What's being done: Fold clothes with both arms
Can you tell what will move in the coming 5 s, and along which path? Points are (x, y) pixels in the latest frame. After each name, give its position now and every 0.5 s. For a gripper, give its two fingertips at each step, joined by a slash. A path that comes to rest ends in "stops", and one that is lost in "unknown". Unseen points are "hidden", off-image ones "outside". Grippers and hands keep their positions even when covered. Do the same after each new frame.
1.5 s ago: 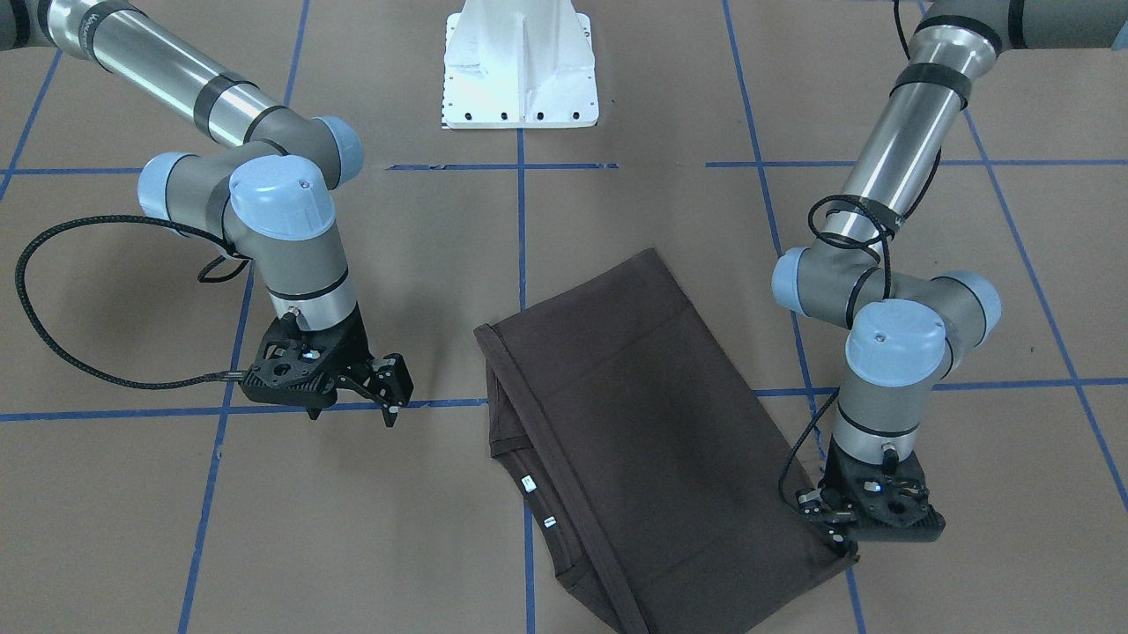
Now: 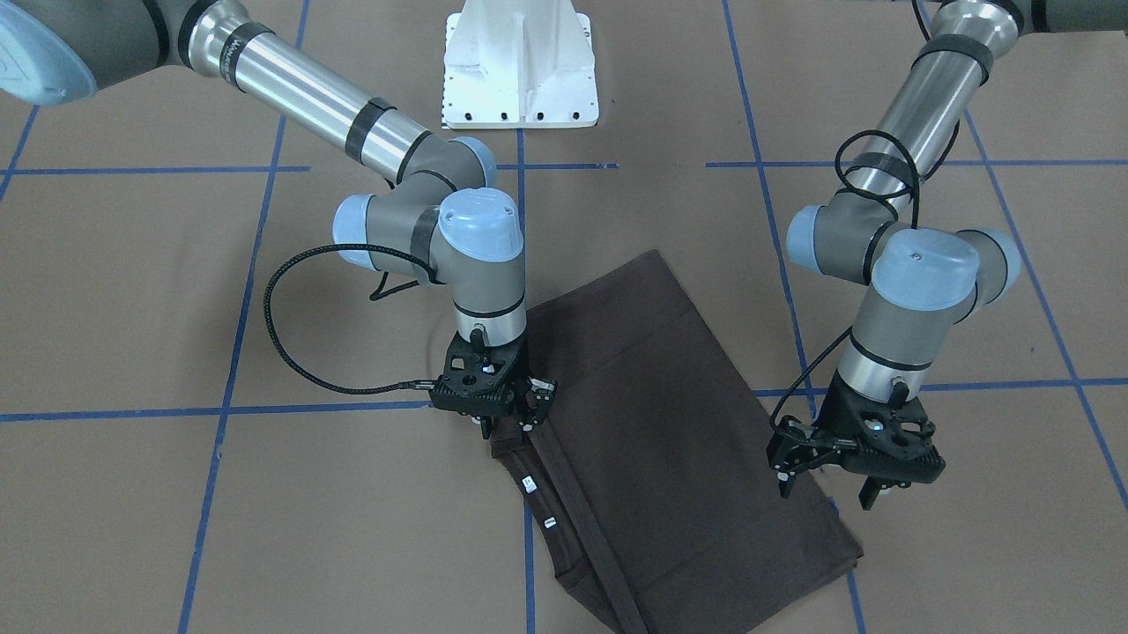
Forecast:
dark brown T-shirt: (657, 451) (656, 451) (655, 451) (654, 451) (595, 413) (536, 376) (493, 349) stops
robot's left gripper: (859, 503)/(785, 492) (861, 500)/(788, 489) (862, 499)/(789, 488) (858, 498)/(785, 487) (853, 497)/(780, 485) (833, 488)/(761, 476) (810, 460)/(741, 444) (817, 400)/(752, 381) (816, 392)/(751, 373) stops
robot's right gripper: (522, 439)/(489, 435) (514, 439)/(483, 435) (501, 438)/(496, 437) (493, 419)/(493, 419) (446, 329)/(445, 329) (383, 265)/(381, 265) (403, 243)/(369, 246) (430, 207)/(373, 218) (442, 187)/(396, 198) (426, 189)/(403, 195) (423, 189)/(414, 191)

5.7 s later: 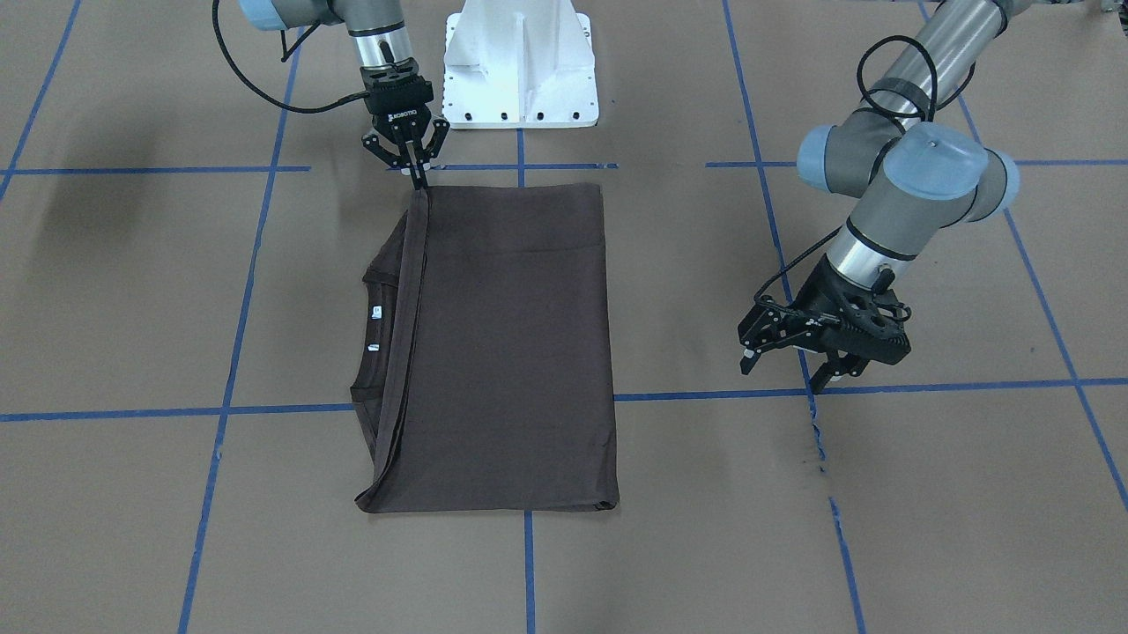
dark brown T-shirt: (493, 349) (487, 345) (481, 342) (474, 338) stops
robot's left gripper: (808, 389)/(745, 371) (806, 389)/(743, 371) (802, 387)/(740, 369) (800, 386)/(737, 368) (799, 386)/(737, 368) (796, 385)/(734, 366) (794, 384)/(733, 366) stops
robot's right gripper: (426, 188)/(417, 190) (423, 189)/(421, 189) (401, 194)/(399, 194) (370, 189)/(368, 189) (390, 179)/(353, 183) (406, 195)/(349, 203) (402, 209)/(345, 215) (393, 218)/(334, 225) (382, 221)/(323, 226) (357, 233)/(296, 237) (323, 249)/(260, 253)

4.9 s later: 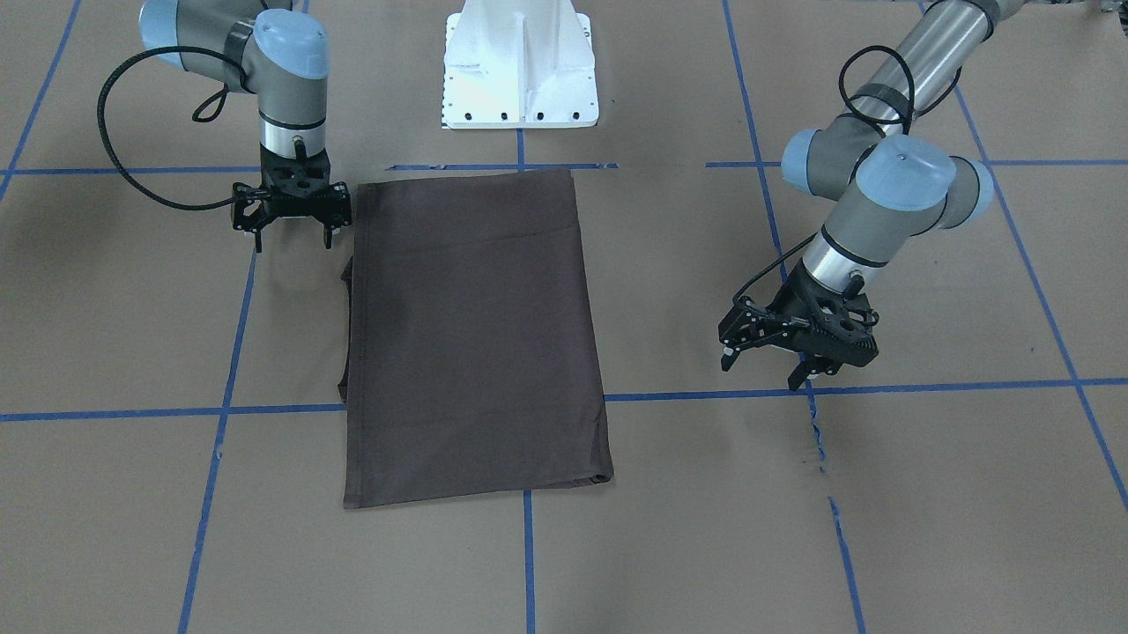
robot's left gripper: (787, 386)/(725, 368) (751, 357)/(691, 338) (688, 275)/(634, 259) (633, 214)/(594, 212) (590, 192)/(565, 194) (584, 184)/(557, 186) (581, 178)/(554, 179) (579, 178)/(553, 179) (575, 177)/(550, 179) (570, 179)/(546, 181) (558, 181)/(555, 181)
robot's right gripper: (326, 246)/(263, 250) (339, 241)/(276, 254) (351, 218)/(297, 231) (350, 221)/(297, 231) (349, 224)/(297, 233) stops

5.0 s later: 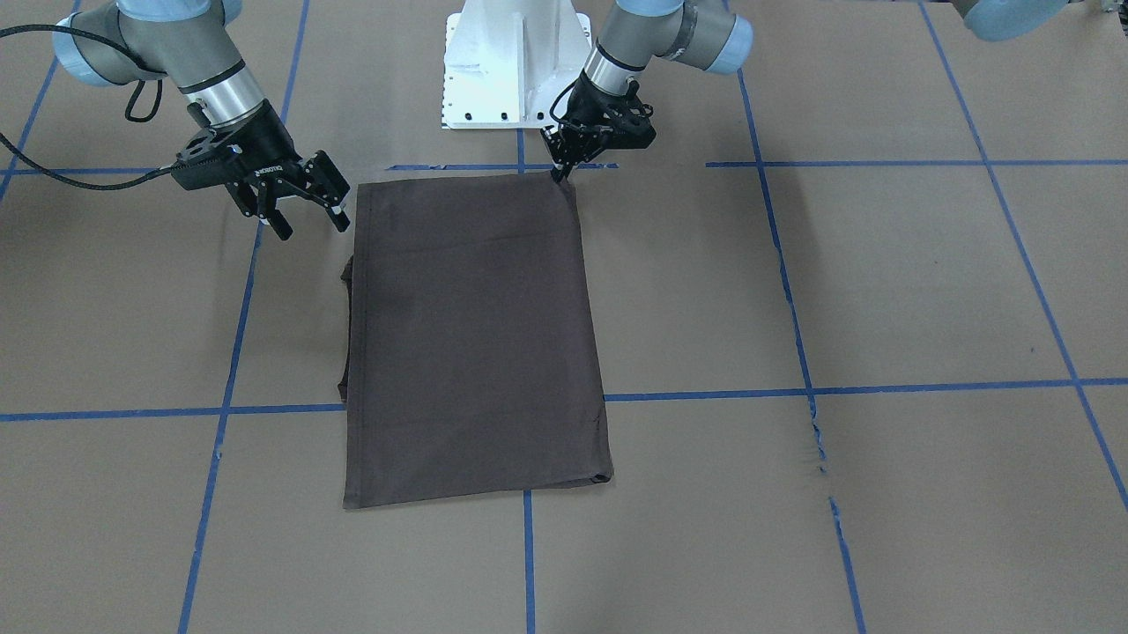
dark brown T-shirt: (472, 336) (472, 336) (472, 336) (472, 336) (472, 336) (472, 336) (472, 336) (472, 336) (484, 296) (497, 251) (508, 222)
robot's left gripper: (557, 181)/(555, 181) (556, 179)/(554, 179) (555, 178)/(553, 178) (556, 179)/(554, 179) (556, 179)/(554, 179) (556, 179)/(554, 179) (556, 178)/(554, 178) (555, 178)/(553, 178) (553, 172)/(551, 172) (566, 116)/(564, 116) (591, 64)/(589, 63)
robot's right gripper: (344, 230)/(292, 238) (367, 233)/(321, 230) (405, 219)/(360, 205) (421, 197)/(378, 179) (415, 197)/(375, 178) (413, 201)/(376, 183) (414, 202)/(388, 189) (408, 198)/(406, 197) (415, 200)/(414, 199) (425, 153)/(424, 152) (423, 76)/(421, 76)

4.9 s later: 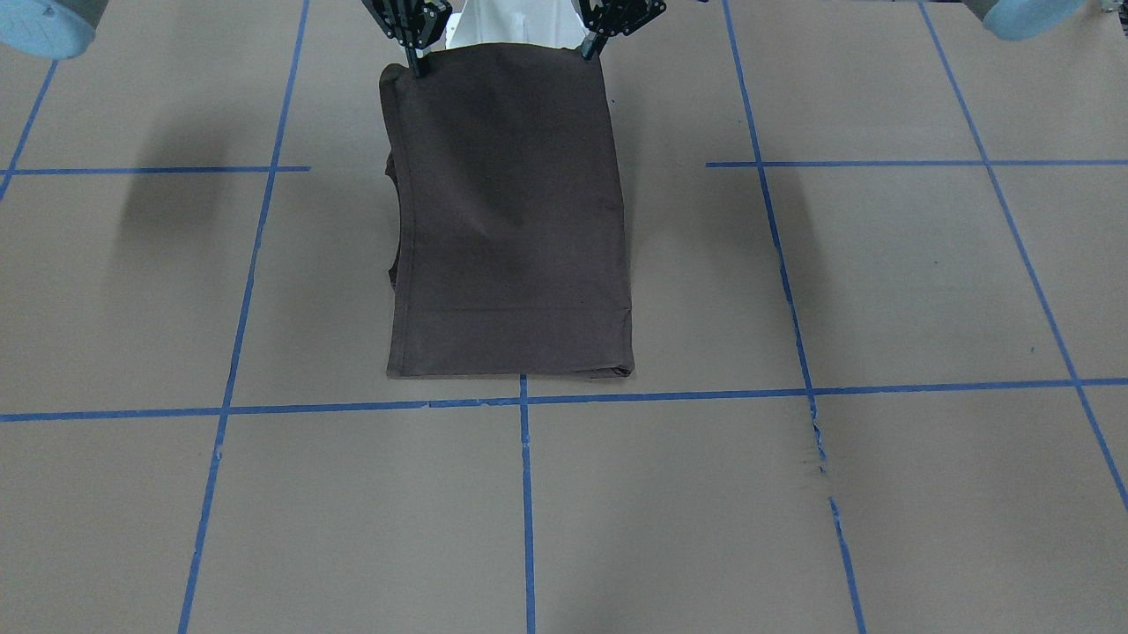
dark brown T-shirt: (508, 215) (509, 253) (509, 288) (509, 293) (508, 298) (507, 303) (505, 307) stops
robot's left gripper: (588, 62)/(586, 62) (595, 136)/(592, 136) (607, 244)/(604, 244) (609, 310)/(607, 310) (613, 326)/(610, 326) (617, 332)/(613, 332) (647, 342)/(611, 341) (676, 343)/(612, 338) (677, 343)/(614, 338) (676, 343)/(614, 338) (667, 346)/(605, 343)
robot's right gripper: (422, 77)/(421, 76) (425, 120)/(424, 120) (429, 222)/(428, 222) (447, 301)/(446, 300) (436, 337)/(435, 336) (425, 349)/(423, 348) (459, 346)/(424, 333) (497, 321)/(437, 308) (481, 335)/(420, 326) (409, 408)/(346, 391) (379, 431)/(307, 415)

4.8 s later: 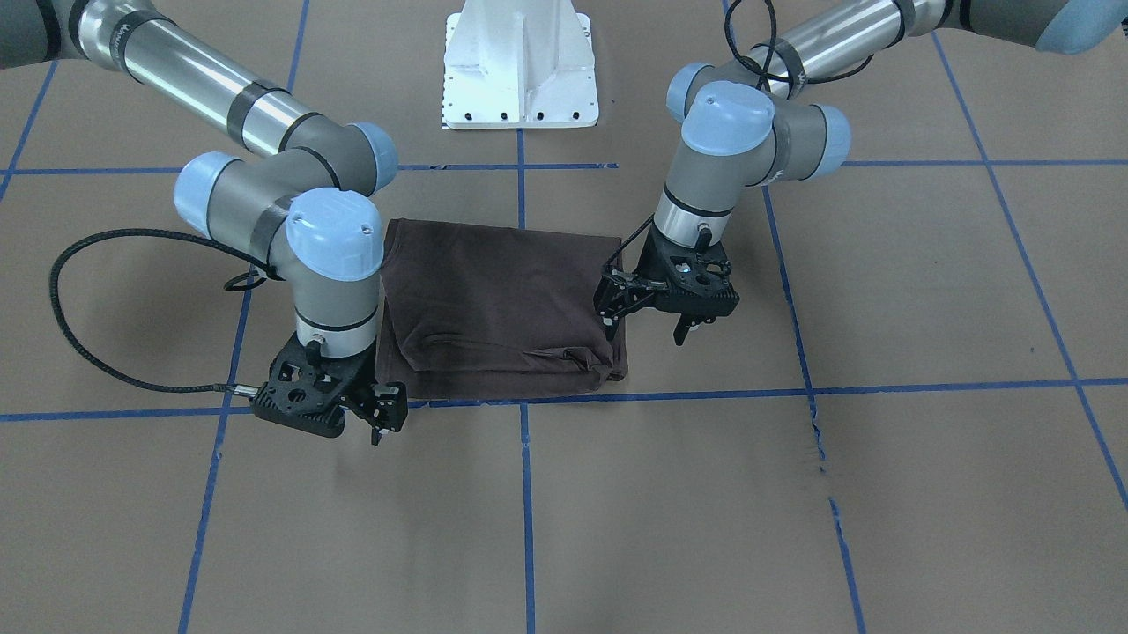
robot's left gripper: (675, 342)/(612, 338) (650, 351)/(589, 350) (626, 343)/(566, 343) (619, 350)/(559, 351) (624, 368)/(565, 371) (659, 397)/(596, 402) (655, 397)/(591, 401) (615, 363)/(555, 365) (609, 355)/(549, 356) (621, 357)/(562, 355) (636, 369)/(576, 365)
robot's right gripper: (376, 437)/(308, 417) (385, 419)/(312, 405) stops

